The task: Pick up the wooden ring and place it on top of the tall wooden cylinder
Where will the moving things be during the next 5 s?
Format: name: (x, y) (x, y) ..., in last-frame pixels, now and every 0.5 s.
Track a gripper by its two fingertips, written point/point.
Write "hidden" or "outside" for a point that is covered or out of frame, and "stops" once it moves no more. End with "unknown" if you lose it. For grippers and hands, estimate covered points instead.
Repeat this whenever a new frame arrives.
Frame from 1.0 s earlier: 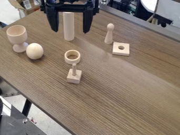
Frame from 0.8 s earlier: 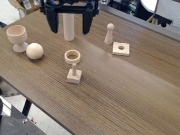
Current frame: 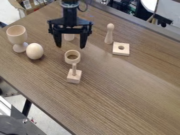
wooden ring: (72, 57) (72, 57) (74, 58) (74, 58) (74, 58) (74, 58) (74, 58) (73, 58) (74, 50) (84, 21) (89, 1)
black robot gripper: (60, 47)/(82, 48) (57, 54)/(79, 54) (59, 57)/(80, 56) (59, 55)/(81, 55) (58, 46)/(82, 47) (63, 51)/(86, 50) (64, 57)/(84, 56) (64, 63)/(83, 61) (65, 54)/(84, 53) (75, 25)/(94, 25) (80, 5)/(99, 5)

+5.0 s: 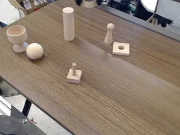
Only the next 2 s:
wooden ring: (89, 1) (74, 5) (70, 5) (68, 5) (66, 5)
black robot gripper: (80, 5)/(99, 5) (64, 10)/(84, 10) (61, 11)/(80, 10) (59, 10)/(78, 10) (57, 10)/(76, 9)

